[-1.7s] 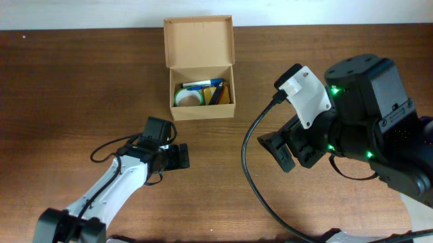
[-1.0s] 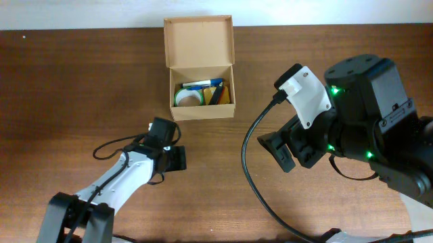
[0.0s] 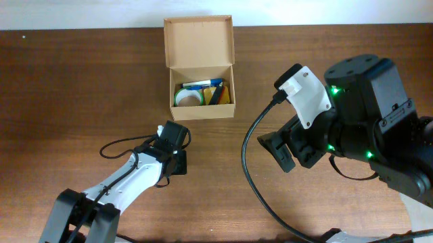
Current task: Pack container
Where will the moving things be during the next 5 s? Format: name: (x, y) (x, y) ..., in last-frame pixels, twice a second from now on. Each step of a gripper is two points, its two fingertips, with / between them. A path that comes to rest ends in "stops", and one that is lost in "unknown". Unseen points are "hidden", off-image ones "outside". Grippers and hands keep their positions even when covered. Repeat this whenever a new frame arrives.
robot's left gripper: (164, 166)/(180, 165) (165, 152)/(180, 151) (174, 94)/(191, 92) (186, 88)/(201, 87) (178, 95)/(193, 94) (174, 99)/(196, 98) (173, 95)/(197, 95) (151, 64)/(186, 60) (142, 59)/(142, 59) (144, 48)/(144, 48) (153, 45)/(153, 45)
robot's right gripper: (261, 141)/(296, 109) (261, 141)/(296, 109) (261, 141)/(296, 109) (261, 141)/(296, 109) (261, 141)/(296, 109) (261, 141)/(296, 109) (257, 142)/(292, 110) (266, 125)/(282, 111) (245, 92)/(245, 92) (253, 63)/(253, 63) (249, 48)/(249, 48)

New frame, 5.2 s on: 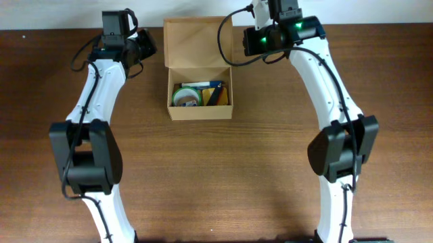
cardboard box with hinged lid: (199, 69) (199, 69) (200, 69) (202, 70) (201, 77) (201, 83) (201, 87) (201, 90) stops
robot's left gripper: (151, 44)/(151, 44) (156, 45)/(156, 45) (165, 47)/(165, 47) (175, 44)/(175, 44) (174, 34)/(174, 34) (170, 20)/(170, 20) (179, 52)/(179, 52) (180, 76)/(180, 76) (178, 86)/(178, 86) (178, 87)/(178, 87) (168, 74)/(168, 74)
robot's right gripper: (244, 43)/(244, 43) (243, 40)/(243, 40) (233, 46)/(233, 46) (228, 44)/(228, 44) (225, 47)/(225, 47) (228, 65)/(228, 65) (233, 68)/(233, 68) (236, 84)/(236, 84) (231, 99)/(231, 99) (230, 103)/(230, 103) (234, 101)/(234, 101)

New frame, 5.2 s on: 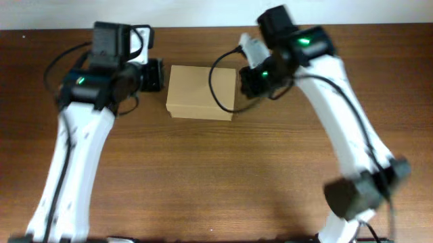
robot's left gripper: (158, 73)/(158, 73) (149, 119)/(149, 119) (130, 139)/(167, 145) (129, 139)/(168, 145) (117, 142)/(157, 146) (120, 160)/(155, 161) (126, 162)/(160, 165) (130, 162)/(164, 167) stops
robot's right gripper: (244, 90)/(244, 90) (287, 120)/(287, 120) (291, 186)/(325, 166) (290, 187)/(325, 166) (290, 187)/(325, 167) (290, 187)/(325, 167) (290, 187)/(325, 167) (290, 187)/(325, 167) (290, 187)/(325, 167) (287, 177)/(322, 161) (277, 183)/(308, 168)

